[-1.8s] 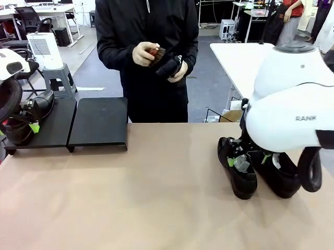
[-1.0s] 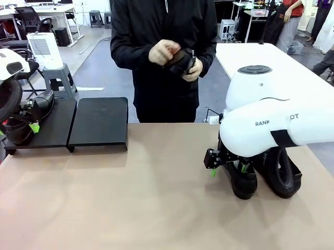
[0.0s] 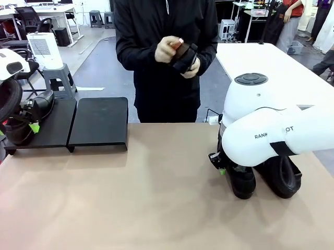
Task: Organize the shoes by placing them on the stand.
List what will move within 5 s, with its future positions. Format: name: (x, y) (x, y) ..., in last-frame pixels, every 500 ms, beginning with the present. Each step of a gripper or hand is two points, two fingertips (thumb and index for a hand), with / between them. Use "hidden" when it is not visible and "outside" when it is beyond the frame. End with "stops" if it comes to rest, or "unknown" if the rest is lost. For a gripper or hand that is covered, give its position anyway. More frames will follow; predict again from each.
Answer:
black leather shoe with strap: (236, 168) (223, 177) (210, 186) (204, 192) (176, 206) stops
black leather shoe with strap: (184, 59) (187, 63) (189, 66) (191, 70) (191, 70) (190, 74) (191, 77) (193, 77) (194, 76) (194, 74) (198, 70)
wooden shoe brush: (178, 50) (174, 53) (170, 56) (171, 64) (182, 64) (188, 63) (191, 66) (189, 70) (187, 70) (186, 64) (186, 58)
hand on the left: (178, 40)/(181, 42) (175, 43)/(178, 48) (172, 47)/(176, 54) (172, 54)/(178, 64) (185, 53)/(193, 62) (188, 53)/(196, 60) (191, 56)/(199, 64) (191, 60)/(198, 71) (191, 61)/(198, 71) (190, 54)/(196, 63) (189, 49)/(195, 56)
hand on the right: (197, 58)/(183, 76) (196, 56)/(188, 72) (194, 53)/(194, 69) (194, 52)/(198, 69) (194, 52)/(198, 71) (197, 56)/(204, 74) (198, 58)/(203, 76) (197, 61)/(204, 77) (198, 62)/(205, 76) (199, 61)/(204, 72) (203, 60)/(203, 71)
robot's left gripper: (36, 130)/(6, 132) (36, 130)/(6, 132) (36, 130)/(6, 132) (36, 130)/(6, 132) (36, 130)/(6, 132) (36, 130)/(6, 132) (36, 130)/(6, 132) (36, 130)/(6, 132) (36, 130)/(6, 132) (37, 131)/(8, 133) (72, 155)/(40, 160)
robot's right gripper: (230, 172)/(222, 173) (230, 172)/(229, 173) (201, 181)/(200, 181) (194, 193)/(193, 193) (164, 215)/(163, 215) (165, 209)/(155, 210) (178, 205)/(152, 206) (180, 206)/(149, 207) (180, 206)/(149, 207) (220, 186)/(188, 185) (267, 180)/(234, 173)

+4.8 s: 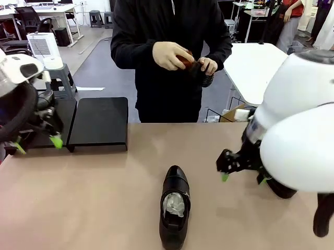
black leather shoe with strap: (174, 208) (174, 208) (174, 208) (174, 208) (174, 208) (174, 208) (174, 208) (174, 208) (142, 178) (111, 148) (89, 127)
black leather shoe with strap: (196, 73) (201, 65) (205, 58) (206, 56) (208, 55) (209, 49) (218, 55) (219, 57) (215, 59) (211, 61) (211, 61)
wooden shoe brush: (184, 60) (189, 54) (192, 49) (193, 45) (195, 41) (194, 40) (188, 46) (190, 49) (196, 49) (201, 48) (202, 49)
hand on the left: (188, 51)/(194, 60) (191, 45)/(196, 50) (194, 39)/(198, 40) (195, 36)/(200, 36) (196, 33)/(201, 32) (196, 31)/(200, 33) (188, 38)/(193, 40) (192, 40)/(197, 42) (198, 39)/(203, 40) (204, 38)/(210, 39) (205, 40)/(211, 40)
hand on the right: (199, 60)/(202, 70) (208, 59)/(204, 72) (215, 59)/(204, 73) (215, 60)/(199, 68) (215, 61)/(195, 64) (213, 61)/(190, 52) (224, 71)/(202, 58) (222, 65)/(211, 66) (222, 66)/(213, 70) (223, 67)/(215, 73) (225, 67)/(217, 75)
robot's left gripper: (60, 146)/(29, 150) (66, 152)/(35, 157) (120, 186)/(91, 184) (161, 216)/(137, 202) (168, 220)/(143, 208) (176, 214)/(149, 210) (167, 214)/(142, 212) (164, 214)/(154, 213) (158, 213)/(157, 213) (117, 161)/(116, 161) (89, 141)/(87, 141)
robot's right gripper: (259, 183)/(225, 178) (263, 181)/(230, 175) (285, 176)/(250, 170) stops

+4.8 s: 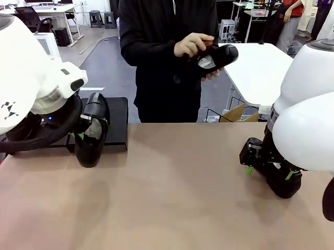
black leather shoe with strap: (92, 130) (83, 122) (73, 115) (65, 110) (63, 111) (59, 112) (58, 116) stops
black leather shoe with strap: (209, 62) (213, 60) (218, 57) (221, 55) (219, 55) (214, 52) (214, 51) (215, 55) (212, 61) stops
wooden shoe brush: (205, 48) (199, 52) (194, 56) (190, 58) (191, 55) (190, 51) (193, 55) (193, 51) (203, 48) (203, 49) (193, 52)
hand on the left: (207, 38)/(213, 39) (202, 42)/(208, 43) (196, 47)/(202, 48) (192, 49)/(197, 51) (192, 46)/(198, 48) (192, 40)/(196, 44) (194, 45)/(197, 56) (196, 42)/(200, 46) (208, 38)/(214, 37) (208, 39)/(213, 40) (195, 44)/(200, 46)
hand on the right: (223, 67)/(216, 76) (227, 67)/(219, 74) (230, 67)/(223, 72) (231, 67)/(224, 70) (222, 69)/(215, 67) (218, 65)/(202, 58) (215, 65)/(202, 61) (220, 68)/(212, 65) (222, 68)/(216, 72) (223, 71)/(213, 73) (218, 75)/(205, 70)
robot's left gripper: (82, 136)/(81, 136) (94, 145)/(93, 145) (64, 123)/(63, 123) (50, 113)/(49, 113) (50, 116)/(49, 116) (47, 118)/(46, 118) (49, 118)/(43, 119) (50, 112)/(30, 111) (52, 103)/(22, 103) (53, 106)/(23, 106) (65, 109)/(36, 109)

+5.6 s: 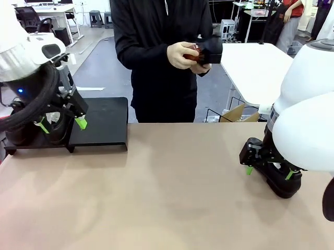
black leather shoe with strap: (208, 51) (208, 51) (203, 57) (215, 66) (241, 82) (284, 126) (303, 163) (303, 166) stops
wooden shoe brush: (194, 53) (164, 65) (153, 72) (162, 74) (173, 76) (174, 81) (165, 83) (161, 84) (154, 82) (146, 80) (144, 80)
hand on the left: (195, 44)/(198, 54) (164, 57)/(168, 68) (153, 64)/(156, 75) (162, 66)/(165, 78) (174, 68)/(176, 80) (175, 73)/(175, 85) (166, 76)/(163, 89) (162, 77)/(160, 90) (154, 75)/(154, 88) (145, 73)/(146, 85) (144, 73)/(145, 85)
hand on the right: (210, 65)/(198, 66) (216, 65)/(204, 60) (211, 55)/(197, 65) (221, 51)/(206, 72) (242, 65)/(233, 84) (280, 109)/(295, 111) (297, 145)/(311, 148) (290, 138)/(301, 142) (249, 126)/(256, 130) (193, 114)/(196, 118) (191, 112)/(194, 116)
robot's left gripper: (84, 127)/(53, 130) (89, 123)/(59, 126) (104, 134)/(73, 143) (99, 129)/(68, 137) stops
robot's right gripper: (284, 176)/(249, 171) (284, 176)/(249, 171) (284, 176)/(249, 171) (286, 158)/(253, 155) (295, 140)/(265, 136) (310, 151)/(278, 147) outside/(302, 155) (330, 170)/(293, 165) (330, 172)/(292, 167) (327, 170)/(289, 167) (304, 143)/(277, 146)

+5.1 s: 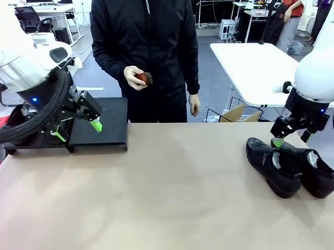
black leather shoe with strap: (273, 168) (273, 168) (273, 168) (273, 168) (273, 168) (273, 168) (274, 168) (274, 166) (261, 164) (216, 176) (179, 192)
wooden shoe brush: (144, 79) (151, 78) (155, 78) stops
hand on the left: (143, 72)/(145, 84) (151, 71)/(152, 83) (155, 71)/(156, 83) (156, 70)/(156, 82) stops
hand on the right: (192, 112)/(195, 116) (196, 114)/(199, 119) (198, 116)/(201, 121) (198, 117)/(201, 122) (199, 117)/(201, 122) (198, 118)/(201, 122) (199, 118)/(201, 122) stops
robot's right gripper: (303, 142)/(277, 145) (303, 145)/(279, 148) (298, 154)/(282, 156) (296, 160)/(280, 160) (294, 164)/(279, 164) (294, 166)/(279, 167) (290, 170)/(283, 171) (288, 171)/(286, 171) (283, 163)/(282, 163) (224, 186)/(222, 186) (185, 198)/(184, 198)

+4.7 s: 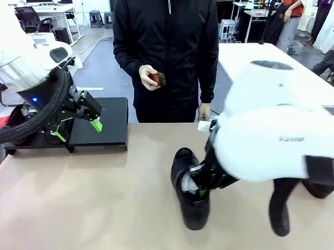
black leather shoe with strap: (190, 188) (171, 195) stops
robot's left gripper: (99, 129)/(69, 137) (99, 129)/(68, 137) (99, 130)/(68, 137) (99, 129)/(68, 137) (99, 129)/(68, 137) (99, 130)/(69, 137) (162, 168)/(127, 174) (203, 191)/(167, 191) (201, 189)/(168, 191) (208, 194)/(177, 198) (208, 193)/(179, 196)
robot's right gripper: (203, 195)/(201, 195) (183, 201)/(180, 200) (192, 196)/(177, 193) (209, 190)/(181, 185) (206, 193)/(178, 188) (208, 191)/(180, 186) (277, 179)/(248, 170) stops

